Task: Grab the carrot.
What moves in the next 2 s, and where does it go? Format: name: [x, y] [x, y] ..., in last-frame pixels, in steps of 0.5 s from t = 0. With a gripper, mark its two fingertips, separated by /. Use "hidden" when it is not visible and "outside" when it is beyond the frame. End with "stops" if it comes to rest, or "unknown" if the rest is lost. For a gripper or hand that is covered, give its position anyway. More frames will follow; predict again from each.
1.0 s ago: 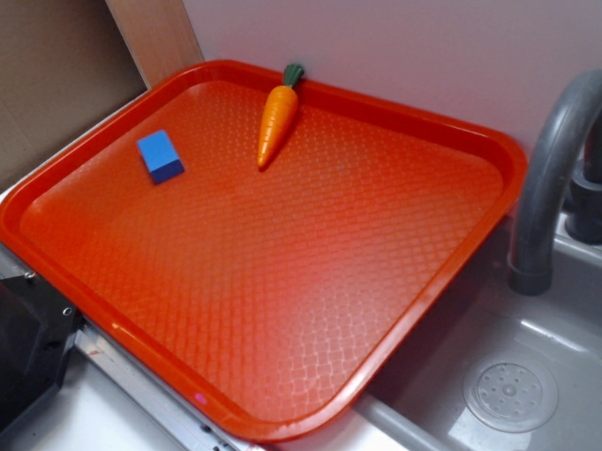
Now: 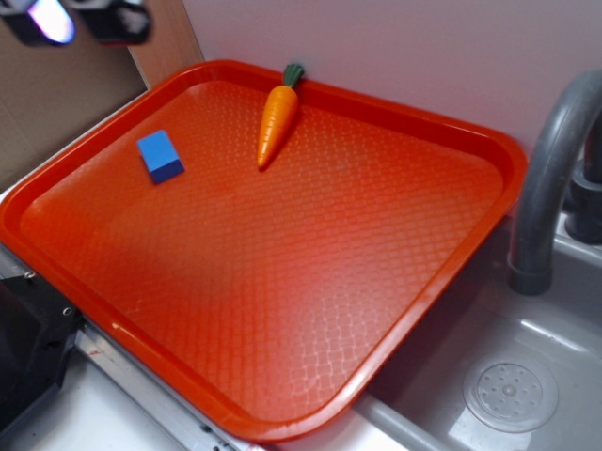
orange toy carrot: [279, 115] [279, 115] [279, 115] [266, 111] [254, 107]
robot's right gripper: [62, 31]/[126, 29] [191, 73]/[251, 69] [245, 100]/[302, 100] [265, 110]/[310, 113] [250, 111]/[291, 119]

